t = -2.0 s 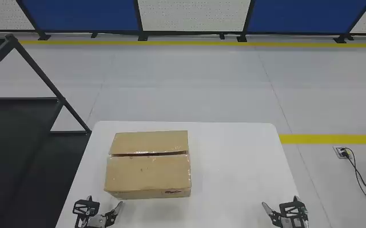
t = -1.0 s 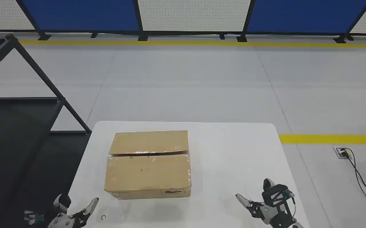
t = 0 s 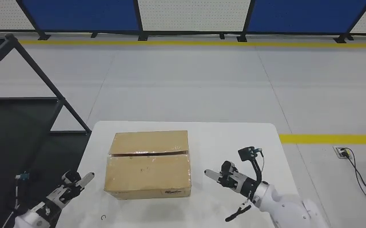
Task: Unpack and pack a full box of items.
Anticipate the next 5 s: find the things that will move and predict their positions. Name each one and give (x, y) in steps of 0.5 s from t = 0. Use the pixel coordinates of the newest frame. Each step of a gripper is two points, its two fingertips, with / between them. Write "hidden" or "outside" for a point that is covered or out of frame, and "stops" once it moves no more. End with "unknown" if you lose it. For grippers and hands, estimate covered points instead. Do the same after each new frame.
robot's left gripper: (75, 174)/(93, 175) (80, 172)/(96, 172) (91, 166)/(95, 160) (88, 168)/(91, 160) (88, 168)/(91, 160) (97, 177)/(100, 174) (107, 200)/(110, 208) (108, 199)/(110, 206) (108, 197)/(111, 204) (106, 196)/(107, 203) (97, 193)/(96, 198)
robot's right gripper: (205, 172)/(225, 166) (202, 170)/(217, 167) (192, 159)/(200, 158) (185, 166)/(191, 161) (196, 196)/(187, 179) (183, 225)/(186, 202) (181, 201)/(184, 188) (179, 157)/(187, 163) (178, 143)/(184, 157) (175, 124)/(182, 137) (167, 110)/(182, 124)

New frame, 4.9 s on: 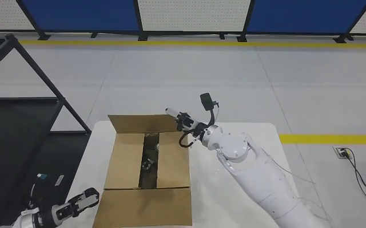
robot's left gripper: (97, 193)/(96, 198) (96, 190)/(96, 195) (73, 181)/(75, 185) (71, 181)/(72, 181) (75, 182)/(80, 180) (83, 182)/(88, 177) (101, 175)/(105, 171) (107, 174)/(112, 170) (82, 173)/(81, 168) (74, 179)/(73, 176) (75, 182)/(76, 181)
robot's right gripper: (167, 110)/(182, 124) (169, 108)/(183, 123) (164, 109)/(179, 125) (165, 105)/(180, 122) (164, 101)/(179, 119) (162, 103)/(176, 121) (154, 116)/(164, 134) (148, 124)/(161, 139) (133, 146)/(155, 155) (122, 153)/(144, 163) (117, 143)/(133, 158)

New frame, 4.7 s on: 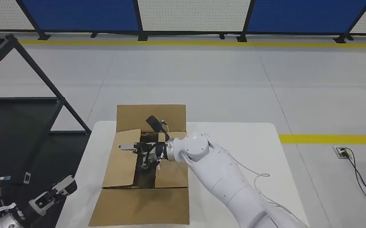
robot's left gripper: (73, 181)/(72, 177) (79, 182)/(91, 188) (90, 177)/(114, 184) (84, 176)/(109, 177) (62, 181)/(83, 172) (55, 195)/(82, 180) (69, 196)/(98, 186) (56, 187)/(84, 175) (45, 174)/(63, 169) (106, 169)/(116, 161) (119, 171)/(130, 161)
robot's right gripper: (121, 146)/(139, 159) (110, 142)/(127, 156) (99, 148)/(117, 159) (104, 145)/(118, 153) (127, 127)/(136, 136) (144, 127)/(149, 133) (153, 134)/(156, 138) (154, 141)/(157, 142) (166, 142)/(168, 142) (195, 157)/(196, 152) (202, 157)/(202, 155)

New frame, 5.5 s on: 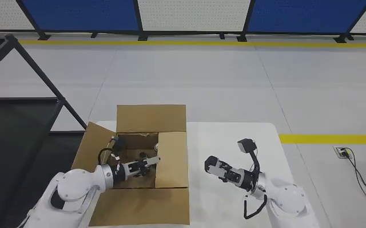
robot's left gripper: (145, 168)/(159, 158) (159, 161)/(173, 150) (168, 148)/(180, 139) (190, 146)/(206, 137) (193, 143)/(209, 134) (145, 129)/(148, 120) (85, 144)/(76, 139) (39, 168)/(14, 165) (37, 173)/(12, 171) (35, 173)/(8, 171) (39, 172)/(16, 170)
robot's right gripper: (208, 169)/(206, 162) (208, 176)/(205, 168) (205, 186)/(202, 170) (213, 207)/(206, 178) (192, 183)/(200, 167) (194, 177)/(206, 168) (183, 177)/(197, 167) (145, 164)/(167, 153) (140, 168)/(166, 154) (157, 157)/(186, 147) (136, 163)/(167, 145)

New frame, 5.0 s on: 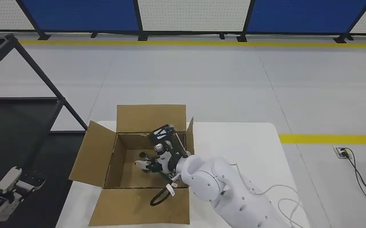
blue spray can: (160, 151) hidden (160, 151) (160, 151) (160, 151) (155, 148) (147, 142) (154, 138) (193, 140) (239, 140) (257, 159)
robot's right gripper: (136, 163)/(167, 145) (119, 162)/(151, 141) (138, 157)/(167, 145) (144, 154)/(174, 144) (149, 151)/(173, 144) (154, 149)/(162, 146) (139, 139)/(147, 136) (152, 138)/(162, 134) (167, 139)/(177, 135) (236, 126)/(246, 127) (257, 157)/(266, 159)

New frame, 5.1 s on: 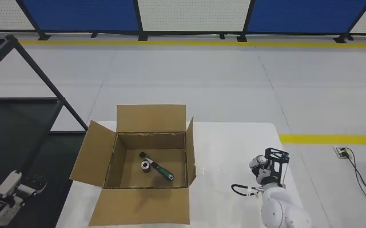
blue spray can: (259, 164) (258, 167) hidden (264, 170) stops
robot's left gripper: (40, 176)/(15, 174) (40, 176)/(15, 174) (40, 176)/(15, 174) (37, 175)/(11, 173) (20, 183)/outside (21, 182)/outside (11, 187)/outside (12, 189)/outside (25, 189)/outside (31, 191)/(14, 189) (61, 178)/(70, 176)
robot's right gripper: (256, 160)/(265, 162) (254, 164)/(263, 167) (243, 153)/(276, 162) (196, 140)/(236, 129) (135, 150)/(173, 128) (129, 158)/(164, 133) (123, 175)/(151, 151) (126, 174)/(156, 157) (128, 177)/(158, 162) (132, 174)/(162, 163) (130, 170)/(160, 159)

